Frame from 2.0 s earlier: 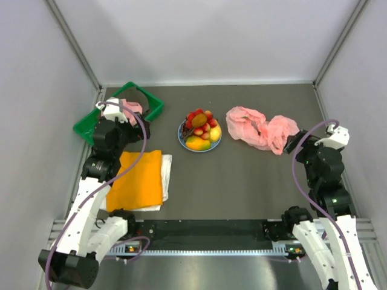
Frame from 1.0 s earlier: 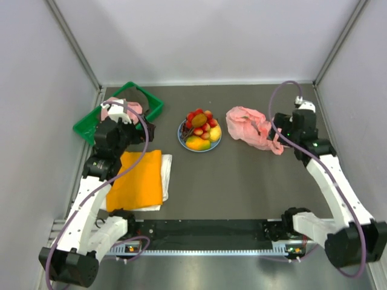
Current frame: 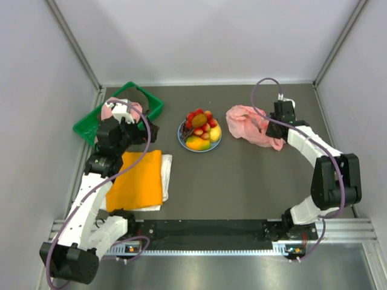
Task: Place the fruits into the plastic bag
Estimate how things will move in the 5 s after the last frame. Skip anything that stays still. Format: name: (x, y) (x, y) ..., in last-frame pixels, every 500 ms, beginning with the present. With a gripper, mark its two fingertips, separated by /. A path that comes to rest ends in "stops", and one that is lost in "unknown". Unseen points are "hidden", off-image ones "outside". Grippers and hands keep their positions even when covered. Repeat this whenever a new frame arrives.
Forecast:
pink plastic bag: (259, 127) (279, 121) (252, 125) (246, 126) (248, 129) (245, 134) (246, 135) (249, 135) (248, 138) (243, 140) (239, 141)
robot's left gripper: (138, 127)/(158, 126) (151, 122)/(167, 123) (190, 127)/(199, 133) (203, 135)/(207, 143) (217, 144)/(217, 150) (223, 149)/(221, 156) (230, 154)/(230, 165) (225, 145)/(225, 145) (209, 148)/(209, 148) (215, 149)/(215, 149) (219, 151)/(219, 151)
robot's right gripper: (270, 133)/(270, 133) (282, 122)/(282, 122) (267, 126)/(267, 126) (260, 124)/(260, 124) (258, 123)/(258, 123) (256, 126)/(256, 126) (259, 124)/(259, 124) (270, 129)/(270, 129) (271, 138)/(286, 143) (239, 144)/(249, 145) (235, 147)/(244, 149)

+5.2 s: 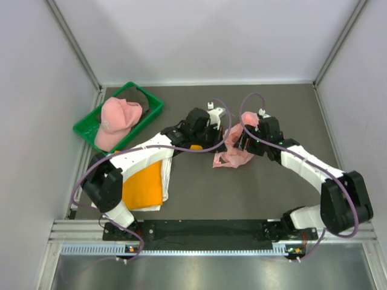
pink plastic bag: (237, 142) (242, 134) (241, 132) (233, 136) (228, 135) (223, 135) (223, 134) (234, 139) (239, 151) (239, 156) (238, 156)
robot's left gripper: (226, 150)/(226, 150) (239, 148)/(239, 148) (230, 141)/(230, 141) (213, 146)/(213, 146) (206, 142)/(206, 142) (202, 141)/(202, 141) (200, 141)/(200, 141) (188, 148)/(201, 150) (187, 159)/(200, 164) (195, 168)/(209, 172) (203, 164)/(217, 165)
robot's right gripper: (235, 146)/(246, 149) (235, 136)/(253, 143) (254, 130)/(273, 139) (262, 134)/(284, 140) (248, 143)/(268, 144) (250, 138)/(266, 138) (252, 126)/(253, 126) (262, 136)/(262, 136) (268, 152)/(268, 152) stops

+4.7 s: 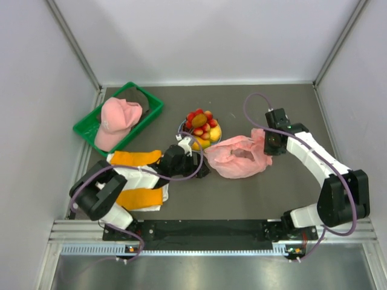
pink plastic bag: (239, 156) (236, 156) (229, 157) (224, 157) (224, 157) (226, 139) (261, 68) (257, 99) (256, 113) (246, 141) (240, 151)
robot's left gripper: (197, 169)/(211, 171) (205, 163)/(220, 163) (193, 161)/(208, 160) (189, 166)/(201, 165) (196, 162)/(201, 161) (198, 145)/(198, 145) (221, 54)/(221, 54) (220, 112)/(220, 112) (212, 107)/(212, 107) (212, 133)/(212, 133) (208, 142)/(208, 142)
robot's right gripper: (269, 154)/(269, 154) (262, 156)/(262, 156) (250, 165)/(250, 165) (246, 165)/(246, 165) (246, 167)/(246, 167) (254, 151)/(254, 151) (268, 68)/(268, 68) (267, 130)/(267, 130) (293, 131)/(293, 131) (278, 146)/(296, 150) (232, 133)/(243, 133)

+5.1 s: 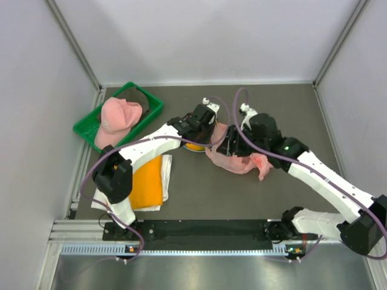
pink plastic bag: (239, 152) (240, 150) (245, 148) (251, 146) (255, 148) (263, 158) (262, 160) (253, 158) (245, 162) (234, 165) (231, 167)
robot's left gripper: (207, 141)/(207, 141) (207, 144)/(207, 144) (210, 138)/(210, 138) (207, 120)/(207, 120) (206, 120)/(206, 120) (212, 140)/(212, 140) (213, 141)/(213, 141) (199, 137)/(199, 137) (189, 150)/(189, 150) (174, 159)/(174, 159) (172, 163)/(172, 163)
robot's right gripper: (218, 149)/(227, 149) (228, 146)/(238, 147) (235, 146)/(248, 149) (246, 144)/(266, 149) (250, 150)/(270, 155) (247, 139)/(267, 143) (247, 142)/(267, 145) (259, 150)/(283, 153) (228, 132)/(249, 131) (194, 113)/(213, 109) (190, 123)/(210, 118)

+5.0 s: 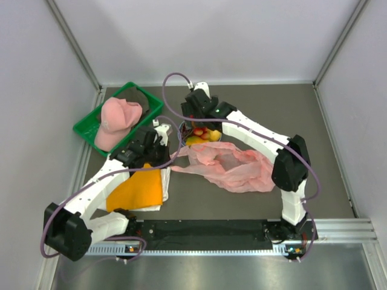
brown kiwi: (199, 120) hidden hidden hidden hidden hidden hidden hidden hidden hidden (244, 171)
robot's left gripper: (171, 163)/(171, 163) (171, 163)/(171, 163) (170, 163)/(170, 163) (170, 163)/(170, 163) (171, 163)/(171, 163) (180, 155)/(180, 155) stops
robot's right gripper: (190, 123)/(210, 118) (193, 125)/(211, 118) (192, 125)/(208, 117) (194, 124)/(207, 118) (194, 119)/(209, 114) (204, 159)/(217, 155) (217, 160)/(232, 161) (238, 169)/(253, 172) (232, 169)/(252, 173) (213, 163)/(235, 161) (229, 136)/(250, 138)

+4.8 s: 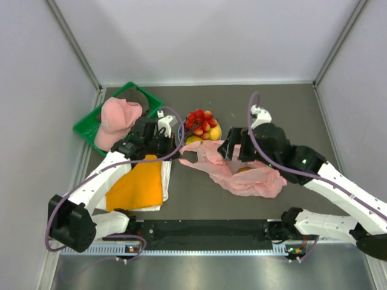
bunch of red lychees: (201, 123) (201, 123) (201, 123) (201, 123) (201, 123) (201, 123) (201, 123) (201, 123) (201, 123) (204, 121) (207, 117)
robot's right gripper: (219, 148)/(240, 148) (231, 123)/(251, 124) (215, 111)/(235, 110) (202, 118)/(222, 115) (203, 118)/(222, 115) (202, 115)/(217, 111) (201, 119)/(212, 115) (201, 120)/(210, 116) (201, 121)/(207, 118) (198, 107)/(205, 104) (202, 102)/(209, 100)

